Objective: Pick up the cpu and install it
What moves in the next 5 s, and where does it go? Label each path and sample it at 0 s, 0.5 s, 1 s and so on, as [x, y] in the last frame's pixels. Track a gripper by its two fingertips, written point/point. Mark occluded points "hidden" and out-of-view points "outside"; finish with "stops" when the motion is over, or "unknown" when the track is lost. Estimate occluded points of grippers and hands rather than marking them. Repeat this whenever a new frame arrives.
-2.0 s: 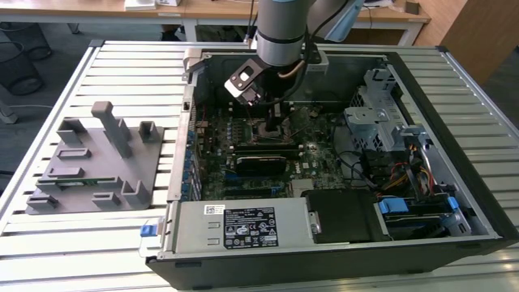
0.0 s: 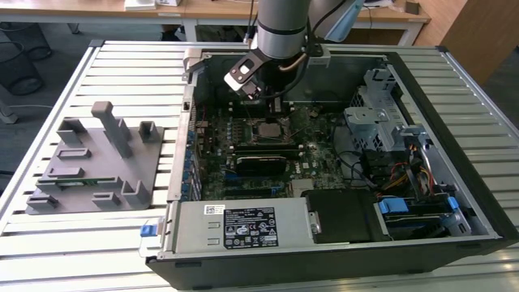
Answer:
black robot gripper: [272, 123]/[272, 119] [272, 122]/[272, 118] [272, 121]/[272, 117] [272, 120]/[272, 116] [272, 119]/[272, 115] [273, 115]/[273, 111] stops

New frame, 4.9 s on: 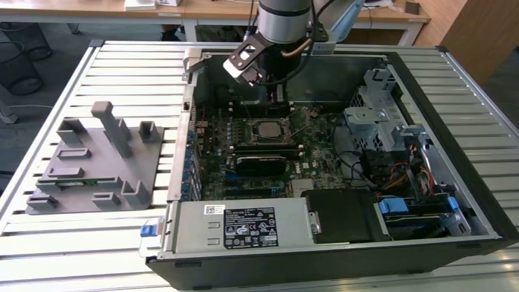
black robot gripper: [273, 113]/[273, 109] [274, 112]/[274, 108] [275, 109]/[275, 105] [276, 104]/[276, 100] [276, 105]/[276, 101] [278, 106]/[278, 102] [281, 107]/[281, 103] [285, 107]/[285, 103] [288, 106]/[288, 102] [292, 106]/[292, 102] [295, 106]/[295, 101]

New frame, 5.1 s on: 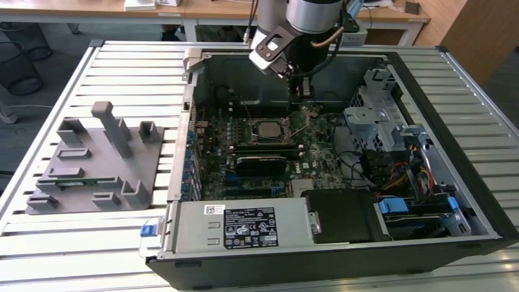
black robot gripper: [296, 105]/[296, 101] [299, 107]/[299, 103] [303, 109]/[303, 105] [306, 110]/[306, 106] [310, 112]/[310, 108] [313, 113]/[313, 109] [316, 113]/[316, 109] stops

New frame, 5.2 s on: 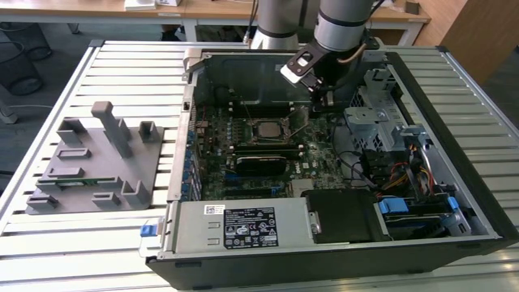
metal CPU socket retention bracket: [298, 121] [295, 120] [292, 119] [289, 118] [283, 118] [280, 119] [277, 120] [275, 121] [273, 123] [272, 125] [271, 126]
black robot gripper: [316, 116]/[316, 112] [310, 116]/[310, 112] [304, 116]/[304, 112] [298, 116]/[298, 112] [290, 116]/[290, 112] [285, 117]/[285, 113] [281, 118]/[281, 114] [276, 120]/[276, 116] [271, 122]/[271, 118] [267, 124]/[267, 120] [264, 126]/[264, 122]

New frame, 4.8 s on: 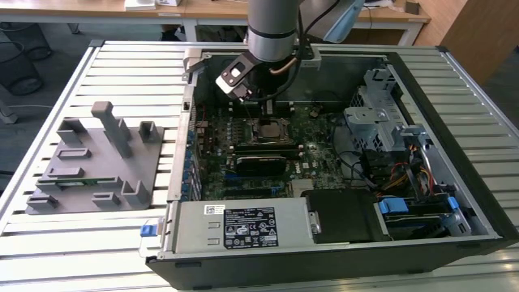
black robot gripper: [265, 125]/[265, 121] [263, 127]/[263, 123] [262, 128]/[262, 124] stops

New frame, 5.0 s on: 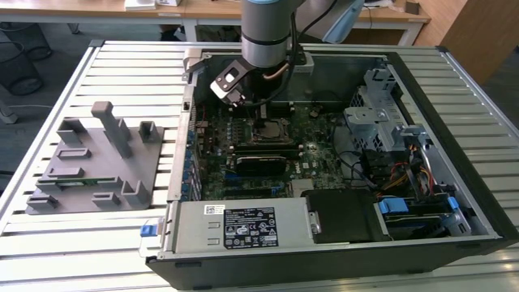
black robot gripper: [259, 129]/[259, 125] [264, 129]/[264, 125] [268, 129]/[268, 125] [272, 129]/[272, 125] [273, 128]/[273, 124] [273, 127]/[273, 123] [273, 126]/[273, 122] [273, 125]/[273, 121] [274, 124]/[274, 120] [274, 121]/[274, 117] [275, 118]/[275, 114]

